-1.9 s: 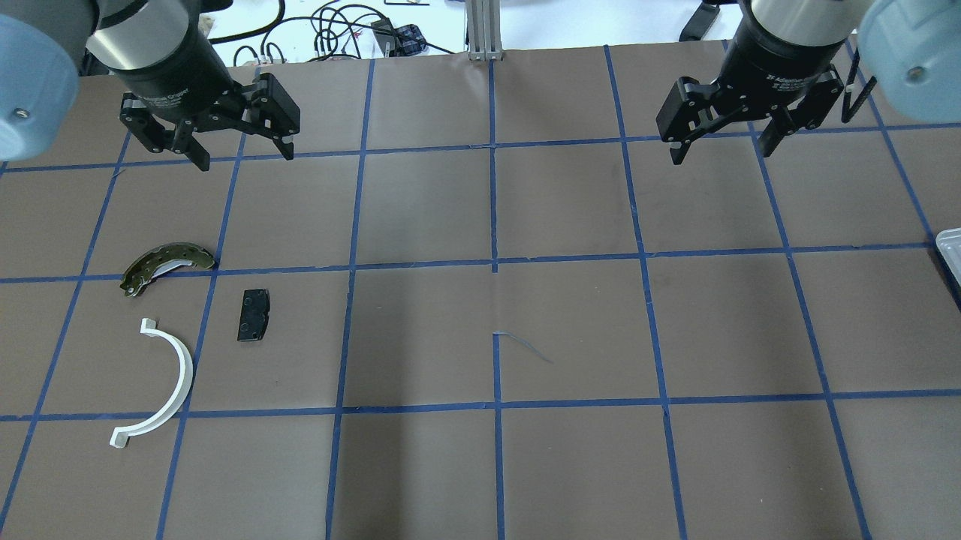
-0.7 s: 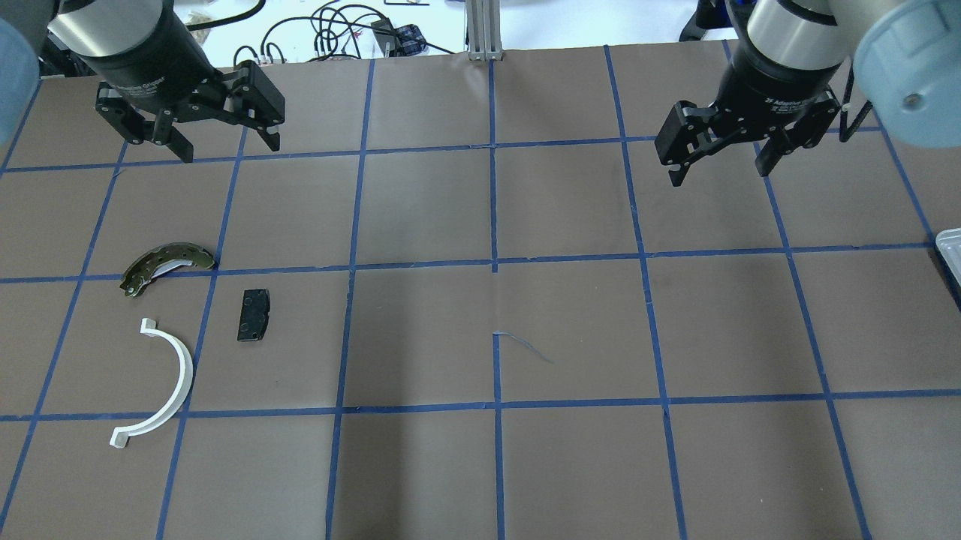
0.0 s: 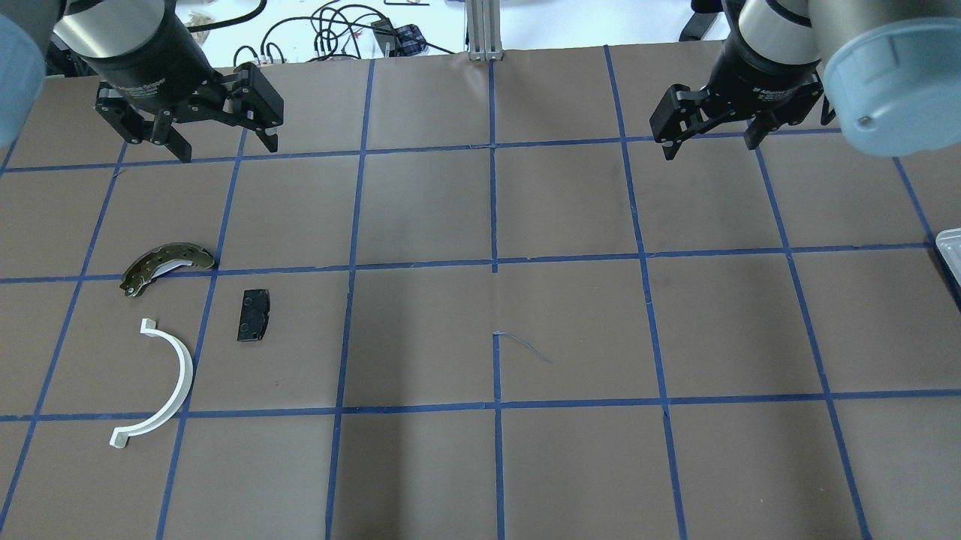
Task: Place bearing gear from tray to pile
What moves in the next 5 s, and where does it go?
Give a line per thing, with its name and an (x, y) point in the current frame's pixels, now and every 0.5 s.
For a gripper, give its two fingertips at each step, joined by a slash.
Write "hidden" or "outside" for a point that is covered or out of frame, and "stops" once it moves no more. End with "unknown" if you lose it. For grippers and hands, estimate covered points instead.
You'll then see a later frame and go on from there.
robot's right gripper: (671, 153)/(747, 144) (676, 162)/(753, 153) (712, 162)/(786, 145) (850, 170)/(908, 133) outside outside outside outside outside outside outside

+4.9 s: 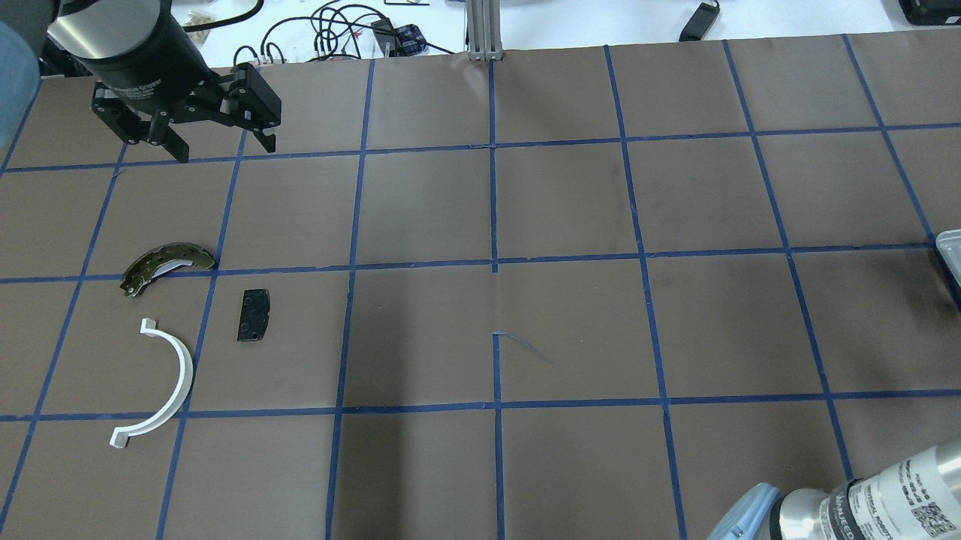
small black bearing gear: hidden hidden hidden hidden hidden hidden hidden (546, 304) (454, 315) (425, 318) (420, 318)
robot's left gripper: (190, 156)/(269, 146) (181, 155)/(260, 144) (178, 154)/(257, 142) (184, 156)/(263, 144) (185, 162)/(264, 149) (195, 168)/(274, 154) (200, 175)/(279, 162) (202, 183)/(280, 171) (202, 184)/(279, 173) (212, 193)/(287, 189) (229, 198)/(297, 207)
robot's right gripper: outside outside outside outside (915, 231)/(921, 219) (795, 247)/(808, 238) (656, 274)/(672, 269) (545, 301)/(561, 299) (452, 313)/(467, 311) (422, 312)/(447, 309) (444, 275)/(503, 266)

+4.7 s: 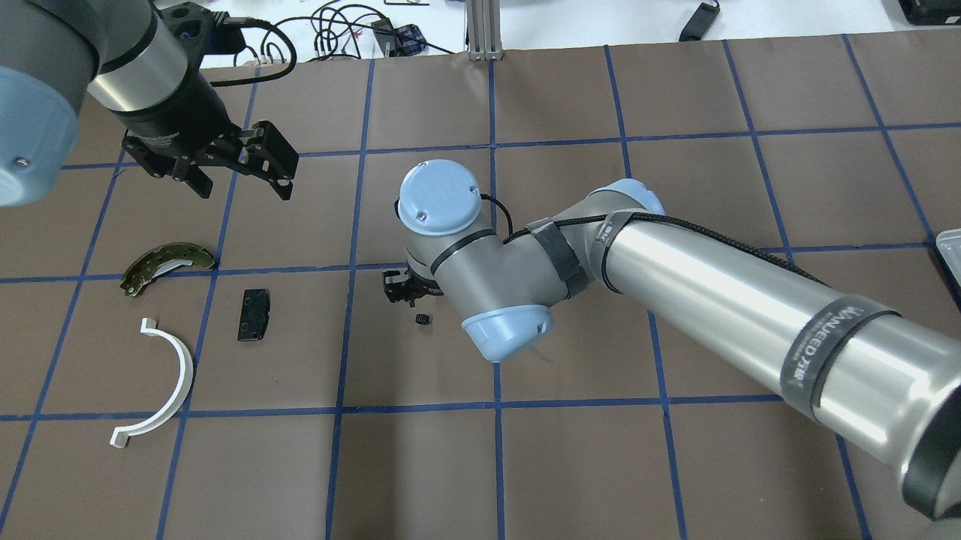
small black bearing gear: (422, 318) (420, 319) (417, 319) (416, 320) (416, 320) (416, 320) (415, 319) (413, 317) (363, 296) (251, 304) (209, 326)
robot's left gripper: (213, 192)/(286, 193) (257, 212)/(323, 224) (343, 259)/(397, 281) (369, 281)/(414, 308) (385, 290)/(427, 317) (393, 305)/(434, 332) (397, 311)/(426, 330) (403, 310)/(414, 317) (357, 288)/(367, 297) (244, 298)/(256, 306) (213, 325)/(227, 327)
robot's right gripper: (420, 301)/(457, 296) (479, 263)/(539, 251) (676, 241)/(736, 222) (914, 238)/outside outside outside outside outside outside stops

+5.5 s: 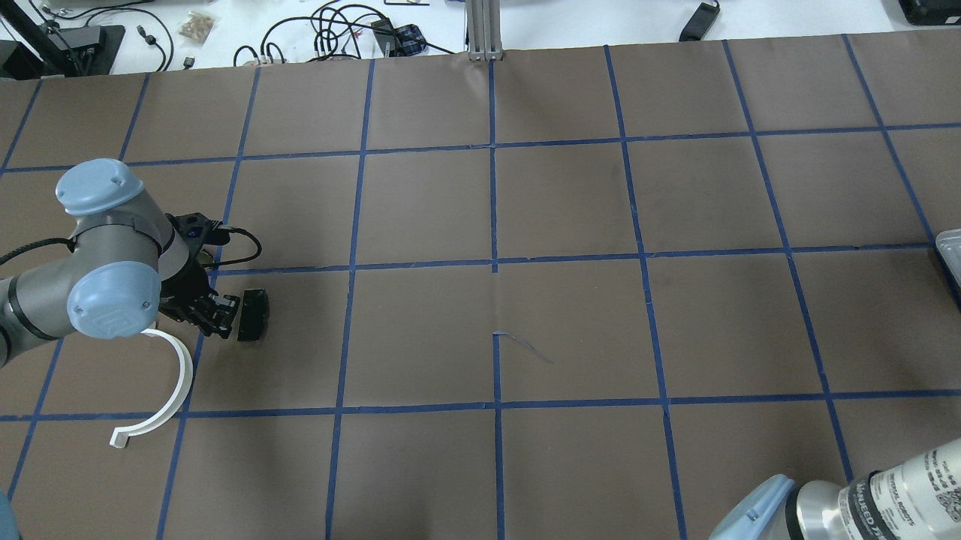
small black bearing gear: hidden hidden hidden hidden hidden hidden (593, 245) (505, 277) (496, 286) (487, 294) (479, 301)
robot's left gripper: (213, 331)/(227, 333) (214, 341)/(227, 342) (212, 349)/(227, 352) (189, 338)/(239, 346) (187, 315)/(239, 323) (189, 264)/(249, 266) (202, 222)/(275, 226) (237, 218)/(314, 222) (241, 219)/(318, 223) (271, 227)/(345, 233) (377, 241)/(442, 248)
robot's right gripper: outside outside outside outside (853, 225)/(868, 222) (724, 221)/(740, 220) (572, 242)/(587, 245) (497, 277)/(511, 280) (476, 288)/(503, 294) (518, 240)/(575, 248) (608, 210)/(673, 216)

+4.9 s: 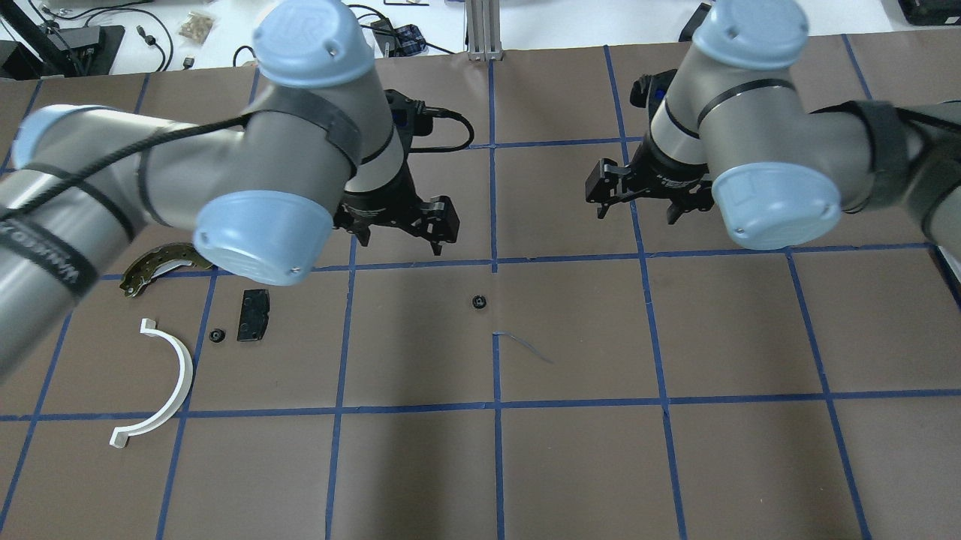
small black bearing gear: (479, 301) (479, 301) (479, 301) (479, 301) (479, 301) (481, 306) (467, 301) (412, 292) (312, 284) (231, 279) (220, 290)
robot's left gripper: (368, 241)/(434, 249) (431, 278)/(488, 287) (452, 295)/(505, 304) (459, 298)/(510, 307) (467, 302)/(502, 308) (478, 307)/(491, 309) (473, 295)/(486, 298) (420, 289)/(434, 291) (295, 264)/(309, 264) (220, 283)/(234, 282) (216, 292)/(229, 292)
robot's right gripper: (602, 212)/(666, 218) (657, 186)/(735, 182) (676, 184)/(763, 175) (680, 170)/(765, 160) (683, 164)/(768, 153) (684, 163)/(770, 157) (682, 166)/(768, 162) stops

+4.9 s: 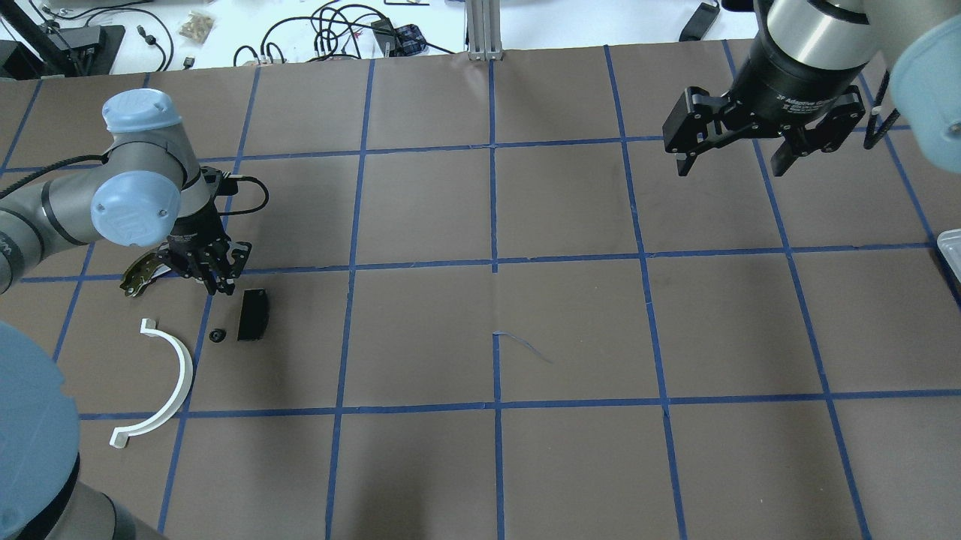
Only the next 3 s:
small black bearing gear: (221, 288) (216, 302) stops
robot's left gripper: (216, 291)/(229, 291) (211, 306)/(225, 306) (202, 307)/(228, 307) (183, 267)/(239, 268) (227, 179)/(292, 183) (246, 161)/(321, 169) (252, 179)/(328, 185)

